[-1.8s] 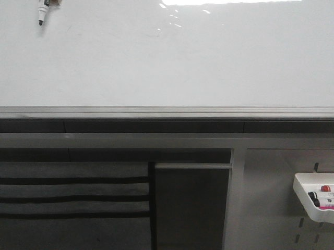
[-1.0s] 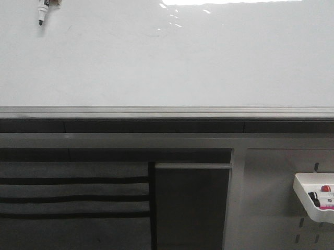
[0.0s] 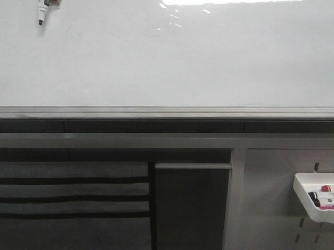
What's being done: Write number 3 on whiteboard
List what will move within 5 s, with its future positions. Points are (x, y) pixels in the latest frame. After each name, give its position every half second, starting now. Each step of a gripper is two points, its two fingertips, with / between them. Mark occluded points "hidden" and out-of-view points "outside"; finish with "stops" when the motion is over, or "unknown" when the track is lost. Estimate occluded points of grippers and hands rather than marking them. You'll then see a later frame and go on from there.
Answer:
black marker with taped red magnet: (46, 7) (46, 7) (46, 7) (46, 7) (46, 7) (46, 7) (46, 7) (45, 7) (23, 6) hidden hidden
left gripper: outside outside outside outside outside outside (31, 4)/(65, 7) (37, 7)/(60, 9) (22, 6)/(39, 8) (0, 4)/(3, 4) (4, 9)/(19, 8)

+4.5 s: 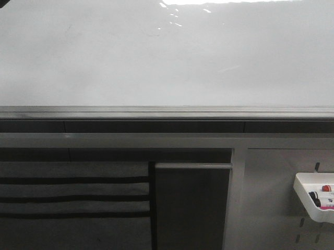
black marker with taped red magnet: hidden hidden hidden hidden hidden (40, 1) (102, 1) (205, 2) (206, 21) (207, 38) (204, 44)
left gripper: (0, 4)/(3, 4) (4, 9)/(19, 8) (4, 9)/(19, 8) (4, 9)/(20, 8) (4, 10)/(20, 8) outside outside outside outside outside outside
right gripper: outside outside outside outside outside outside outside outside (198, 26)/(211, 30) (207, 31)/(220, 36) (205, 38)/(218, 42)

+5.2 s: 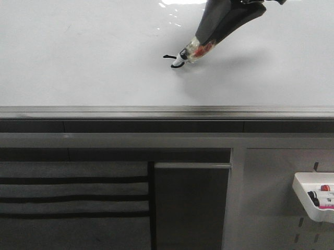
black marker with taped red magnet: (198, 47) (219, 60) (185, 72) (167, 31) (137, 3) hidden (129, 1) hidden hidden hidden (23, 25)
left gripper: outside outside outside outside (63, 24)/(63, 39) (137, 10)/(136, 25) outside (163, 0)/(167, 6) (135, 11)/(140, 10) (64, 37)/(70, 22) (18, 43)/(26, 31)
right gripper: (199, 40)/(212, 44) (219, 53)/(233, 56) (185, 64)/(198, 69) (188, 40)/(201, 44) outside outside outside outside outside outside outside

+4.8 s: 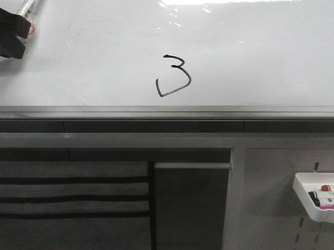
black marker with taped red magnet: (24, 23) (22, 28) (21, 33) stops
left gripper: (22, 53)/(28, 30) (12, 29)/(22, 33) (3, 4)/(16, 35) outside outside outside outside outside outside outside outside

